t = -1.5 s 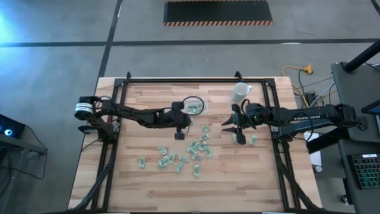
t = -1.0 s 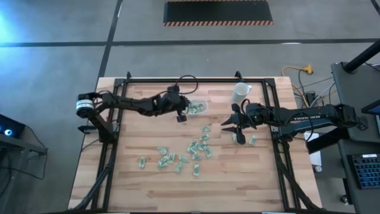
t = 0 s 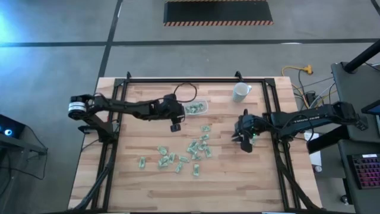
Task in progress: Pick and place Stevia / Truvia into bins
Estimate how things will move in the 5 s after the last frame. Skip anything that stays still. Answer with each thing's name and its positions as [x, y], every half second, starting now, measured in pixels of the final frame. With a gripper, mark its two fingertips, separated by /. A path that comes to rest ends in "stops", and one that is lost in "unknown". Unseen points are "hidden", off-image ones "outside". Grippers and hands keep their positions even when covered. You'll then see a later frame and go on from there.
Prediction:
green sweetener packet: [235, 137] [235, 137] [235, 137] [235, 137] [235, 135] [235, 133] [235, 133] [235, 133] [232, 130] [210, 119] hidden
robot's left gripper: [183, 109]/[184, 115] [184, 113]/[185, 119] [184, 113]/[185, 119] [184, 113]/[185, 119] [184, 113]/[185, 119] [184, 113]/[185, 119] [183, 114]/[184, 120] [183, 114]/[184, 120] [184, 116]/[185, 122] [181, 130]/[181, 137] [174, 142]/[173, 149]
robot's right gripper: [233, 140]/[232, 138] [235, 138]/[236, 134] [235, 140]/[236, 134] [234, 137]/[236, 133] [235, 134]/[235, 132] [234, 132]/[234, 132] [233, 136]/[233, 132] [234, 136]/[235, 131] [231, 132]/[231, 132] [209, 119]/[209, 119] [198, 102]/[198, 102]

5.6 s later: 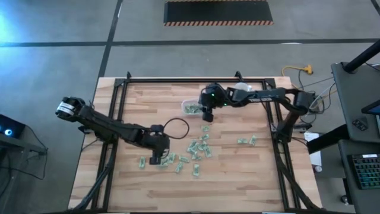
robot's left gripper: [166, 144]/[166, 151] [161, 145]/[160, 151] [161, 146]/[161, 151] [167, 140]/[167, 141] [184, 111]/[184, 112] [186, 101]/[186, 101] [194, 103]/[194, 103] [191, 102]/[192, 109] [180, 110]/[181, 118] [172, 123]/[173, 131] [169, 127]/[169, 135]
robot's right gripper: [198, 109]/[199, 105] [212, 128]/[211, 124] [222, 140]/[221, 136] [224, 142]/[223, 138] [224, 141]/[223, 138] [223, 141]/[223, 138] [223, 141]/[222, 139] [225, 142]/[225, 139] [236, 144]/[236, 141] [241, 145]/[241, 139] [241, 143]/[242, 139]

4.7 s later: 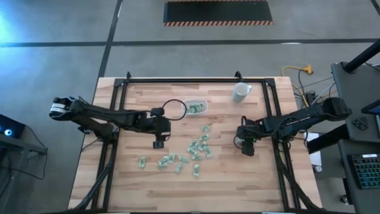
green sweetener packet: [240, 141] [237, 139] [216, 126] [201, 105] [197, 105] stops
robot's left gripper: [170, 125]/[170, 133] [168, 129]/[169, 137] [164, 137]/[164, 145] [163, 145]/[163, 153] [163, 151]/[163, 160] [163, 154]/[163, 162] [163, 157]/[163, 159] [171, 142]/[171, 142] [177, 126]/[177, 126] [180, 116]/[180, 116] [184, 109]/[184, 109]
robot's right gripper: [242, 145]/[242, 139] [237, 141]/[238, 140] [215, 126]/[215, 126] [201, 106]/[201, 106] [197, 104]/[198, 101] [202, 109]/[203, 104] [215, 121]/[215, 117] [230, 138]/[231, 135] [244, 136]/[246, 134] [252, 140]/[255, 139] [251, 142]/[253, 140]

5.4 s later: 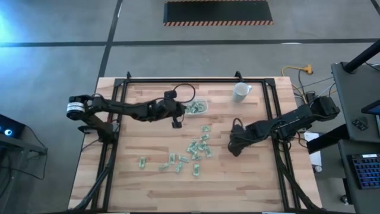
green sweetener packet: [172, 158] [172, 158] [172, 158] [172, 158] [172, 158] [172, 158] [172, 158] [172, 158] [172, 156] [171, 150] [173, 140]
robot's left gripper: [186, 106]/[186, 106] [187, 107]/[187, 107] [188, 106]/[188, 107] [186, 101]/[187, 107] [179, 112]/[180, 118] [176, 139]/[175, 145] [173, 152]/[172, 158] [170, 153]/[169, 159] [173, 156]/[172, 162] [172, 156]/[172, 157] [179, 121]/[179, 122]
robot's right gripper: [237, 144]/[238, 143] [226, 147]/[227, 145] [228, 146]/[228, 145] [224, 144]/[224, 144] [212, 127]/[212, 127] [204, 105]/[204, 105] [201, 102]/[201, 102] [200, 105]/[201, 101] [204, 117]/[204, 112] [209, 130]/[209, 126] [214, 145]/[213, 141]

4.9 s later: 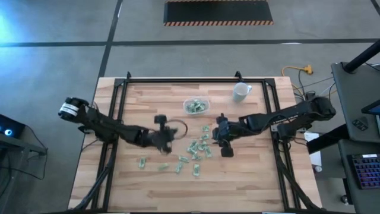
green sweetener packet: [170, 145] [184, 120] [193, 106] stops
green sweetener packet: [208, 152] [208, 152] [208, 152] [207, 151] [207, 149] [206, 147] hidden hidden [202, 106] stops
robot's left gripper: [177, 129]/[177, 129] [188, 105]/[188, 105] [192, 103]/[192, 105] [184, 104]/[186, 110] [175, 119]/[176, 126] [160, 145]/[160, 152] [156, 157]/[156, 164] [150, 161]/[151, 168] [141, 160]/[143, 166] [145, 163]/[145, 163] [169, 118]/[169, 118]
robot's right gripper: [213, 143]/[213, 139] [212, 147]/[212, 144] [211, 148]/[210, 145] [210, 154]/[208, 149] [208, 154]/[207, 151] [203, 133]/[203, 133] [201, 104]/[201, 104] [202, 106]/[204, 102] [202, 116]/[203, 111] [212, 134]/[212, 130] [217, 149]/[217, 145]

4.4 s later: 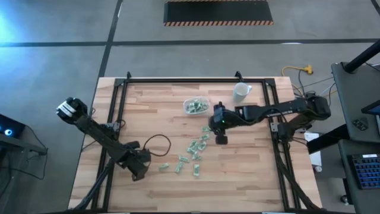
green sweetener packet: hidden hidden [185, 100] [187, 102] [190, 104] stops
green sweetener packet: [205, 128] [205, 128] [205, 128] [205, 128] [205, 128] hidden hidden hidden [204, 99] [203, 101] [202, 104]
robot's left gripper: [142, 163]/[142, 165] [165, 126]/[165, 127] [184, 99]/[184, 100] [190, 104]/[190, 105] [191, 102]/[192, 105] [182, 105]/[183, 113] [172, 121]/[172, 129] [161, 140]/[161, 148] [165, 141]/[164, 149] stops
robot's right gripper: [210, 130]/[210, 125] [217, 149]/[217, 144] [218, 150]/[217, 146] [216, 150]/[215, 145] [213, 142]/[213, 137] [206, 129]/[206, 125] [205, 130]/[205, 127] [202, 125]/[202, 124] [205, 100]/[205, 100] [204, 100]/[204, 100] [202, 105]/[204, 100]

